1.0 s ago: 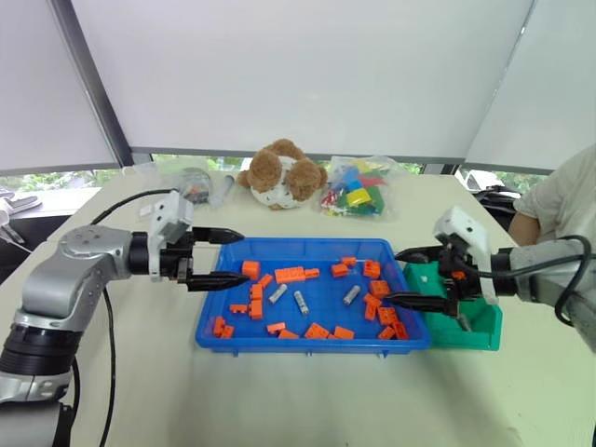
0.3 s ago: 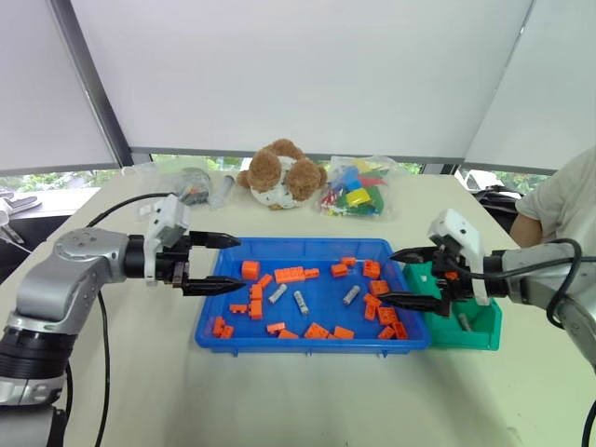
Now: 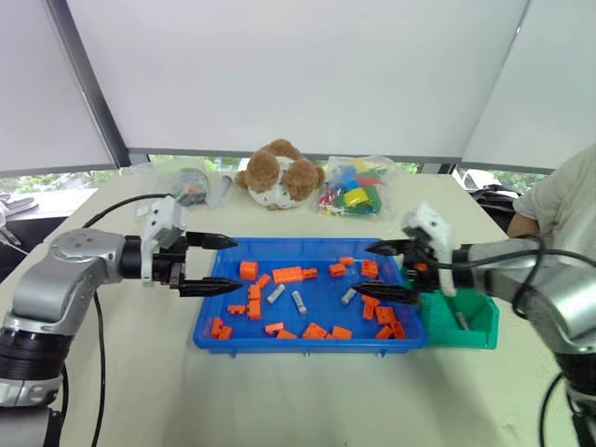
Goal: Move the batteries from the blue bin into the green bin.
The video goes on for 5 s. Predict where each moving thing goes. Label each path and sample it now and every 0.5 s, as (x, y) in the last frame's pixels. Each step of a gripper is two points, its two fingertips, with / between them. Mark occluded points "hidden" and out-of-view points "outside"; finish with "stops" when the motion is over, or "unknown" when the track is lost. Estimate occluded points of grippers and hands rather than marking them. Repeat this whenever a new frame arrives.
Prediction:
grey battery: (277, 292) (277, 292) (275, 292) (272, 292) (270, 292) (301, 265) (361, 281) (422, 296) (446, 302) hidden (446, 302)
left gripper: (238, 243)/(243, 284) (240, 229)/(246, 269) (238, 230)/(244, 270) (239, 233)/(244, 273) (239, 237)/(244, 277) (239, 236)/(245, 277) (244, 238)/(250, 278) (249, 240)/(254, 280) stops
right gripper: (365, 248)/(350, 287) (292, 269)/(272, 298) (283, 271)/(268, 302) (274, 273)/(260, 305) (270, 284)/(258, 302) (298, 264)/(290, 273) (352, 252)/(335, 267) (406, 240)/(381, 262) (366, 251)/(341, 279) (312, 280)/(293, 308) (300, 296)/(292, 309)

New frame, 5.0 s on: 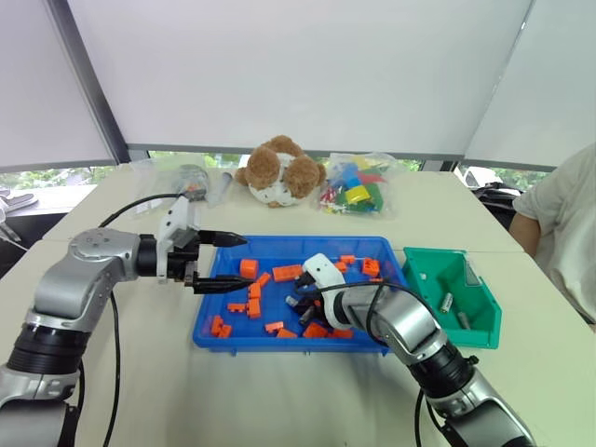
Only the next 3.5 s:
grey battery: (446, 302) (456, 307) (452, 304) (453, 306) hidden hidden hidden (460, 309)
grey battery: (296, 305) (407, 222) (440, 298) hidden hidden hidden hidden hidden
grey battery: hidden (358, 295) (350, 293) (350, 293) (350, 293) (361, 289) (416, 266) (470, 243)
right gripper: (300, 296)/(292, 309) (413, 223)/(406, 229) (468, 264)/(442, 281) (396, 248)/(369, 273) (356, 280)/(335, 306) (366, 276)/(344, 301) (419, 256)/(397, 276) (473, 237)/(451, 251)

